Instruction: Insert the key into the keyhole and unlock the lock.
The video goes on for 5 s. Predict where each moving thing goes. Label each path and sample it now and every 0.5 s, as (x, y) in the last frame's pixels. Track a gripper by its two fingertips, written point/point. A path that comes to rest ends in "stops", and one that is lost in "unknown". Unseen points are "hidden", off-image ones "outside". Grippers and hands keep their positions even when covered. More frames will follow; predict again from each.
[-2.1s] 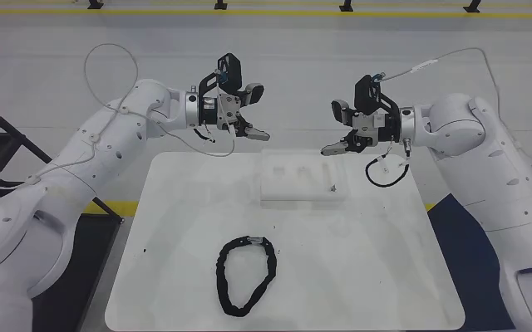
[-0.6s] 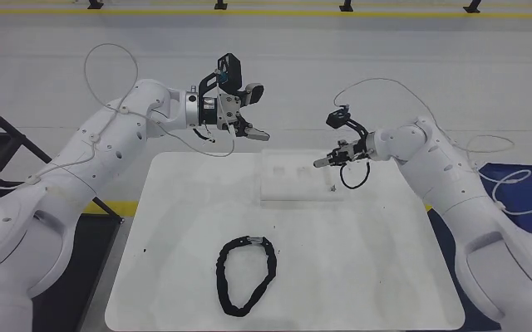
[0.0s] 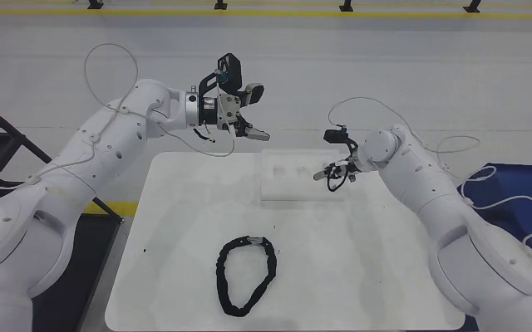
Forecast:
small silver key: (333, 188) (333, 188) (333, 188) (333, 188) hidden hidden hidden hidden (324, 174) (334, 172) (344, 169)
robot's right gripper: (313, 177)/(347, 175) (312, 185)/(348, 183) (310, 185)/(346, 181) (311, 192)/(343, 188) (327, 190)/(334, 190) (329, 190)/(334, 190) (333, 187)/(333, 187) (330, 177)/(330, 177) (323, 178)/(323, 178) (333, 173)/(333, 173) (350, 171)/(351, 171)

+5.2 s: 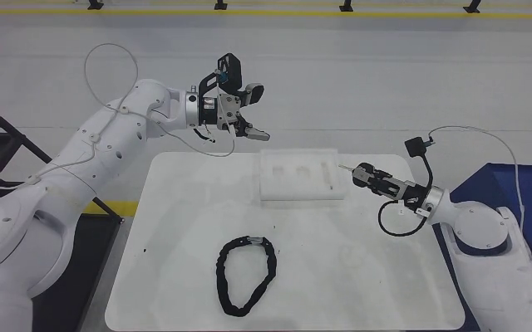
small silver key: (348, 168) (348, 168) (348, 168) (348, 168) (348, 168) (348, 168) (348, 168) (348, 168) (348, 168) (347, 170) (343, 187)
black chain lock: (246, 275) (246, 275) (246, 275) (246, 275) (246, 275) (246, 275) (246, 275) (246, 275) (248, 273) (255, 250) (272, 218)
robot's left gripper: (263, 90)/(269, 141) (261, 124)/(263, 173) (263, 171)/(257, 216) (261, 184)/(253, 229) (255, 190)/(249, 234) (253, 210)/(248, 258) (251, 214)/(245, 260) (255, 230)/(251, 251) (257, 238)/(257, 242) (267, 212)/(267, 216) (283, 192)/(283, 197)
robot's right gripper: (351, 171)/(351, 170) (351, 171)/(351, 170) (351, 170)/(351, 170) (351, 170)/(351, 170) (351, 170)/(351, 170) (351, 170)/(351, 170) (351, 170)/(351, 170) (351, 170)/(351, 170) (351, 171)/(351, 170) (351, 170)/(351, 170) (342, 191)/(342, 191)

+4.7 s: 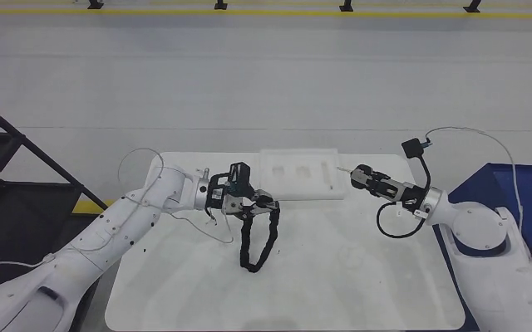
small silver key: (347, 171) (340, 198) (341, 198) (338, 201) (334, 206) (328, 207) (328, 203) stops
black chain lock: (259, 236) (281, 207) (286, 210) (292, 210) (299, 209) (302, 220) (303, 215) stops
robot's left gripper: (273, 203)/(273, 208) (294, 191)/(293, 196) (304, 194)/(303, 199) (306, 199)/(305, 204) (313, 193)/(312, 198) (317, 194)/(316, 200) (318, 194)/(317, 199) (315, 193)/(314, 198) (316, 194)/(315, 199) (316, 191)/(315, 196) (316, 189)/(315, 194)
robot's right gripper: (349, 173)/(349, 173) (341, 198)/(342, 198) (342, 198)/(343, 198) (345, 201)/(346, 201) (336, 207)/(337, 207) (328, 208)/(328, 207) (328, 203)/(329, 203) stops

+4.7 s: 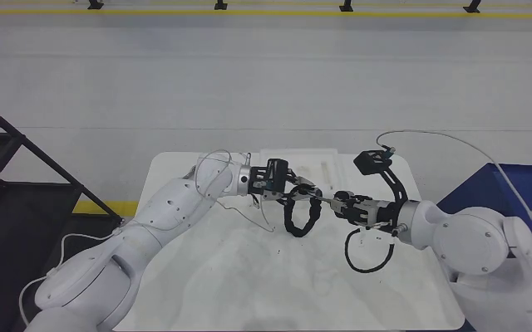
small silver key: (328, 201) (329, 199) (329, 198) (328, 198) (328, 196) (328, 192) (321, 191) (321, 195) (321, 199) stops
black chain lock: (303, 212) (303, 213) (302, 213) (302, 213) (301, 213) (297, 214) (288, 213) (286, 216) (288, 219) stops
robot's left gripper: (316, 189)/(315, 194) (316, 191)/(315, 196) (318, 192)/(317, 197) (320, 193)/(319, 198) (319, 194)/(318, 200) (315, 191)/(315, 196) (305, 189)/(305, 194) (305, 195)/(304, 200) stops
robot's right gripper: (329, 203)/(329, 202) (329, 200)/(329, 200) (329, 199)/(330, 199) (328, 198)/(328, 198) (318, 196)/(332, 192) (316, 235)/(344, 184) (318, 244)/(341, 191) (323, 240)/(340, 178) (322, 225)/(328, 182) (319, 207)/(321, 195) (316, 199)/(316, 199)

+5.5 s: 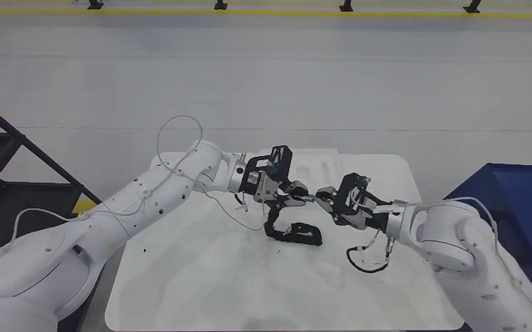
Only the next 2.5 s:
small silver key: (319, 198) (303, 207) (287, 217) (280, 222) stops
black chain lock: (292, 225) (284, 227) (277, 229) stops
robot's left gripper: (307, 198)/(307, 203) (294, 196)/(293, 200) (279, 214)/(279, 218) (281, 181)/(280, 220) (277, 111)/(283, 158) unknown
robot's right gripper: (313, 197)/(314, 197) (314, 217)/(329, 181) (319, 227)/(341, 174) (315, 222)/(333, 168) (324, 178)/(336, 127) unknown

